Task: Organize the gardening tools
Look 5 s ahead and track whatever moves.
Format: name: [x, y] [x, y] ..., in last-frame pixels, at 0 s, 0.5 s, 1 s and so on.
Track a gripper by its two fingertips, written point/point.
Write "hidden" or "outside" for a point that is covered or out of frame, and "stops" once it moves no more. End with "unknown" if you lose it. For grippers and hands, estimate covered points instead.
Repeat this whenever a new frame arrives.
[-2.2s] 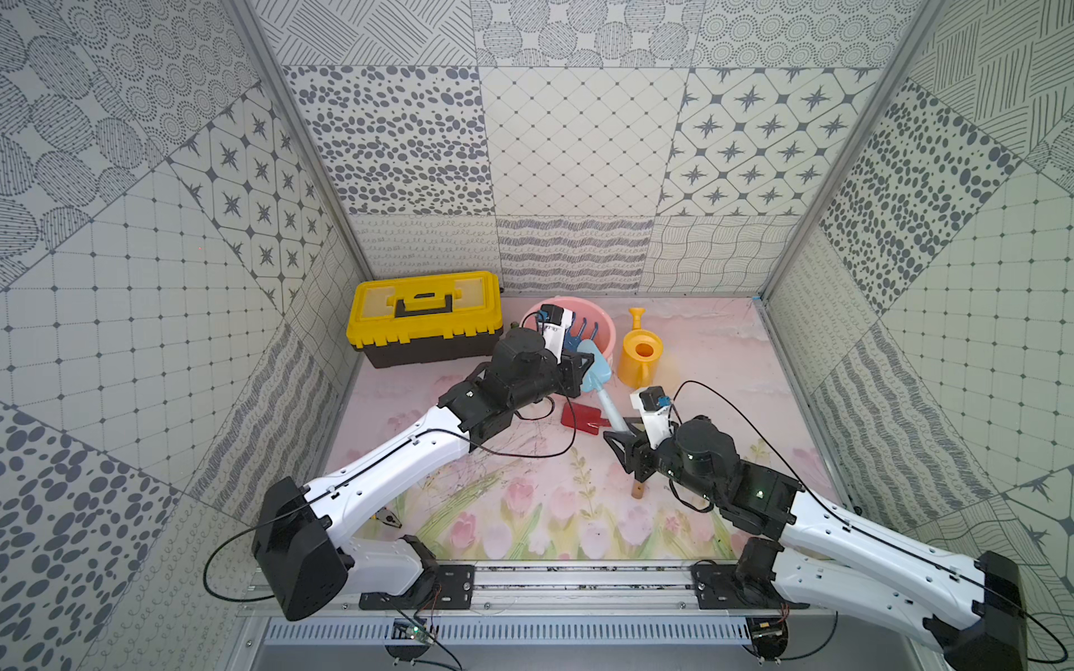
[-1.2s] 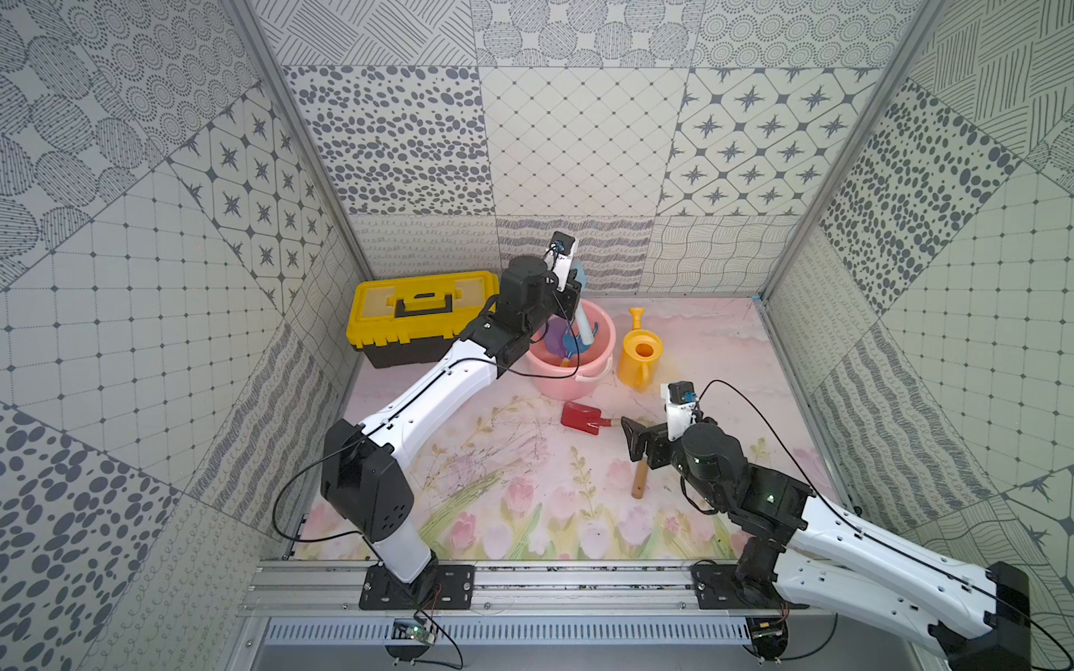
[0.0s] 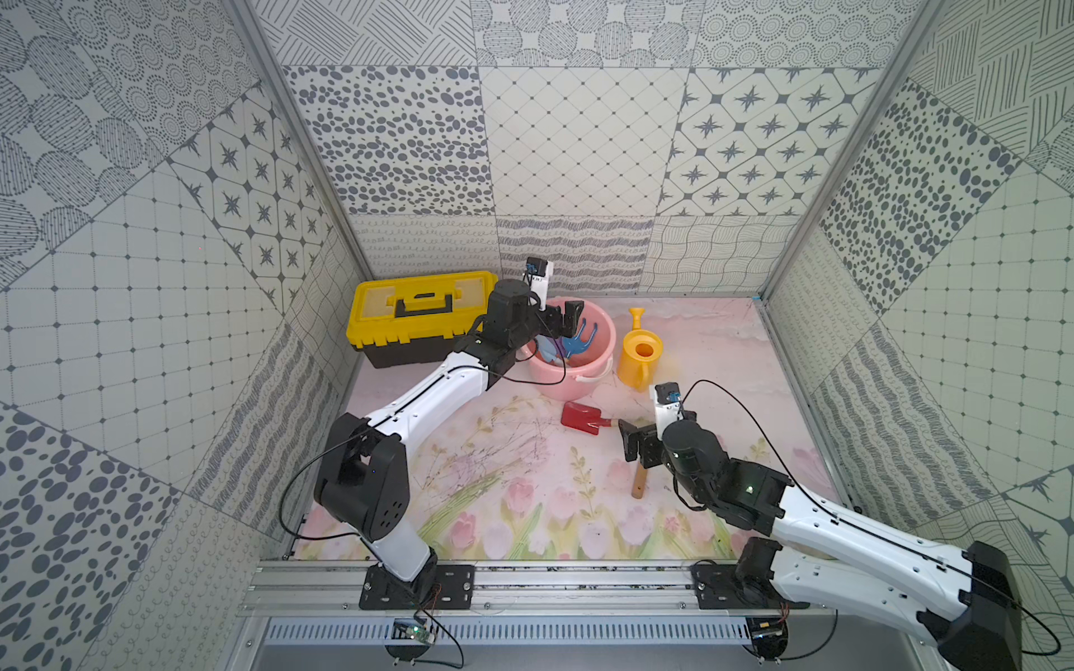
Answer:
red shovel with wooden handle: [597, 421] [597, 421] [597, 421] [597, 421] [593, 429] [589, 433] [589, 434] [592, 436] [572, 449] [571, 432] [578, 428]
robot's left gripper: [546, 292]/[583, 303] [534, 364]/[569, 367] [514, 404]/[548, 408] [516, 411]/[549, 414] [515, 412]/[548, 414] [514, 412]/[548, 414] [515, 412]/[548, 414] [516, 411]/[549, 411] [511, 415]/[541, 413] [523, 429]/[541, 426] [537, 428]/[550, 425]
robot's right gripper: [619, 422]/[662, 411] [617, 424]/[659, 413] [622, 433]/[661, 426] [608, 417]/[646, 412] [589, 442]/[623, 429] [588, 456]/[620, 441] [600, 462]/[618, 453] [603, 463]/[612, 459] [585, 483]/[593, 475] [591, 462]/[599, 454] [595, 461]/[603, 453]

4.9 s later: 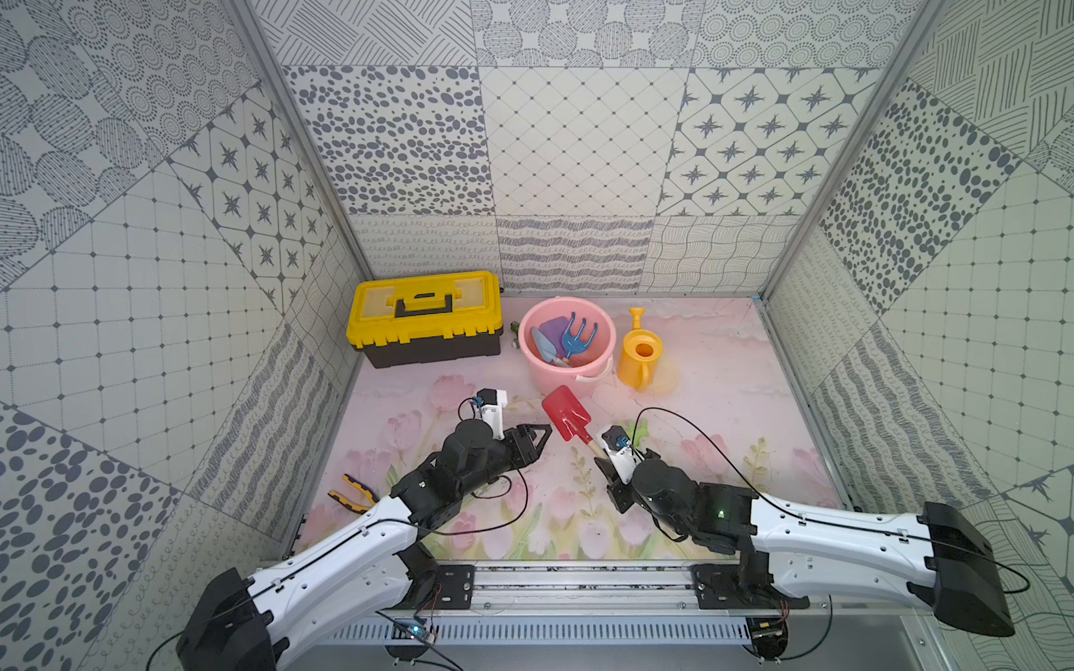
red shovel with wooden handle: [577, 428] [579, 430] [581, 432] [586, 419] [584, 387] [584, 312] [566, 313] [555, 341] stops
robot's left gripper: [536, 429]/[550, 426] [538, 420]/[550, 418] [552, 409]/[557, 408] [561, 395]/[562, 394] [554, 363]/[555, 363] [561, 281]/[563, 282] [552, 275]/[553, 275] [549, 297]/[572, 310] [545, 306]/[575, 313] [543, 389]/[578, 396] [539, 414]/[575, 419]
robot's right gripper: [595, 461]/[603, 453] [594, 462]/[602, 454] [595, 465]/[604, 457] [590, 469]/[624, 440] [612, 449]/[653, 429] [626, 448]/[668, 432] [628, 446]/[670, 431] [630, 443]/[672, 430] [631, 442]/[674, 430] [638, 437]/[680, 431] [640, 454]/[681, 454]

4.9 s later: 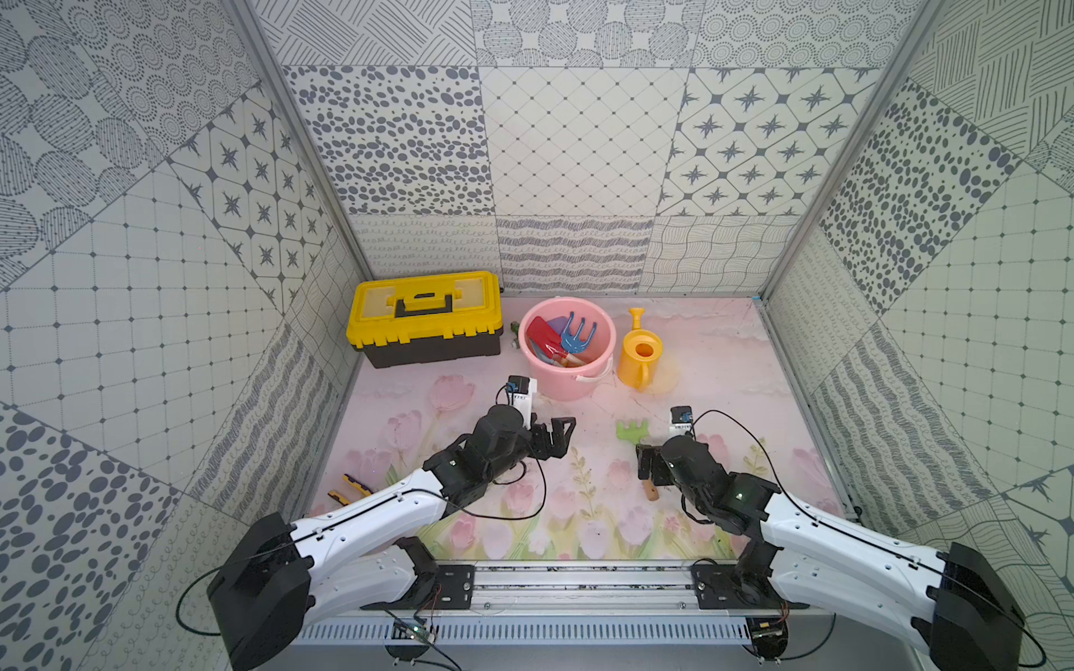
green rake with wooden handle: [639, 456] [639, 458] [637, 456] [623, 453] [600, 444] [587, 445] [579, 448] [576, 448] [575, 448] [574, 448] [578, 409]
robot's left gripper: [539, 412]/[575, 418] [539, 416]/[574, 419] [536, 417]/[571, 419] [540, 422]/[571, 423] [554, 429]/[568, 427] [561, 430]/[569, 428] [565, 426]/[570, 425] [564, 425]/[567, 425] [564, 424]/[565, 423] [563, 424]/[564, 423] [564, 406]/[564, 406]
robot's right gripper: [637, 447]/[678, 445] [641, 470]/[677, 472] [633, 470]/[645, 469] [622, 470]/[633, 468] [595, 458]/[606, 454] [583, 460]/[594, 454] [576, 463]/[586, 457] [572, 464]/[582, 459] [570, 463]/[581, 458] [563, 465]/[602, 445] [632, 420]/[676, 411]

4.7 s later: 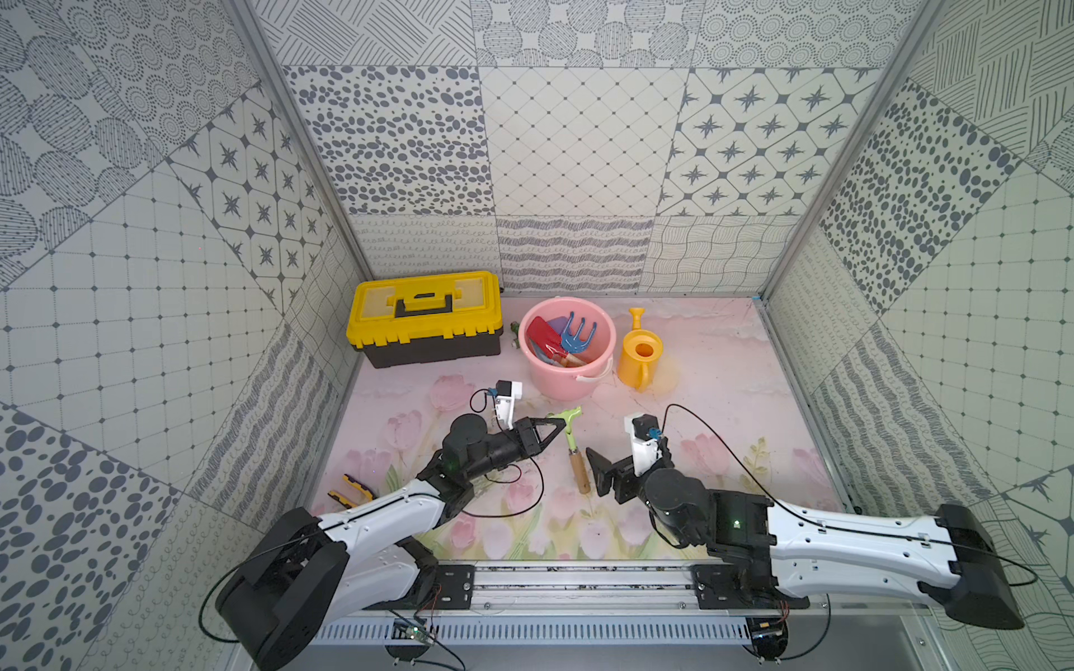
green rake with wooden handle: [574, 448] [581, 376] [585, 301] [572, 308] [572, 319] [576, 319] [577, 319] [577, 319] [577, 319] [576, 322] [581, 329]
robot's left gripper: [563, 421]/[564, 421] [564, 377]/[565, 377] [577, 276]/[580, 276] [571, 284]/[573, 284] [562, 306]/[573, 309] [555, 300]/[569, 304] [561, 287]/[575, 290] [569, 291]/[578, 292] [572, 288]/[579, 289] [576, 290]/[577, 290] [576, 301]/[577, 301]
robot's right gripper: [587, 450]/[628, 432] [645, 424]/[689, 417] [645, 433]/[688, 425] [642, 435]/[685, 428] [643, 435]/[686, 427] [644, 433]/[688, 427] [643, 434]/[686, 428] [638, 435]/[680, 427] stops

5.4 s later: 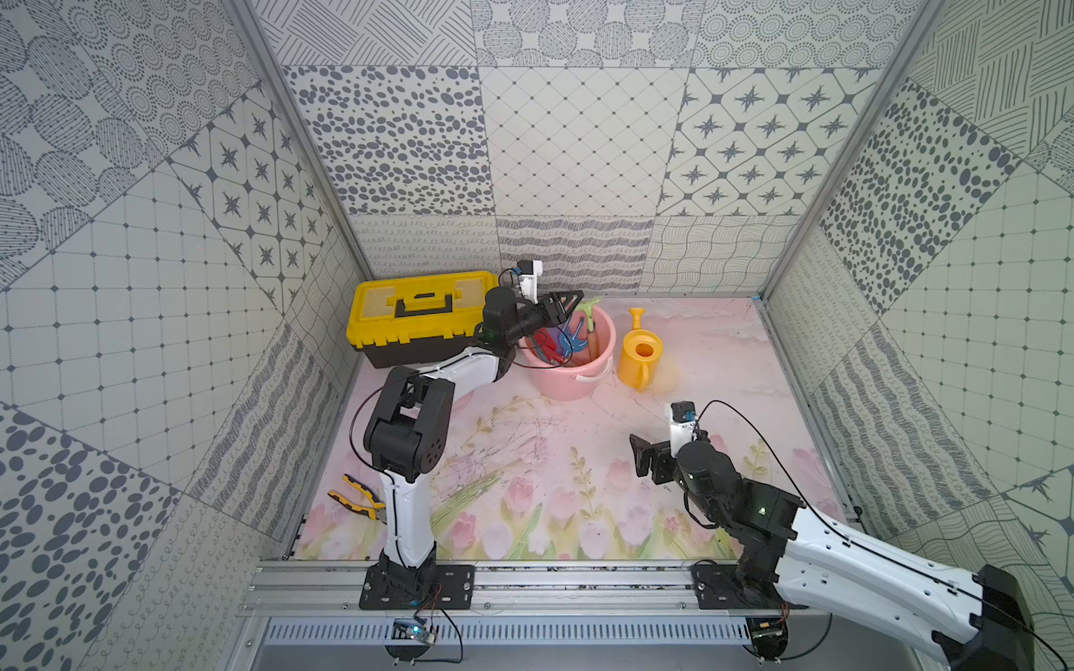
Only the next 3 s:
green rake with wooden handle: [591, 329] [570, 353] stops
robot's left gripper: [573, 294]/[583, 294] [563, 283]/[584, 288] [524, 303]/[555, 306] [456, 372]/[497, 368] [437, 396]/[476, 393] stops
robot's right gripper: [631, 437]/[672, 428] [632, 435]/[674, 426] [641, 428]/[684, 422] [679, 391]/[724, 394] [689, 385]/[731, 387] stops

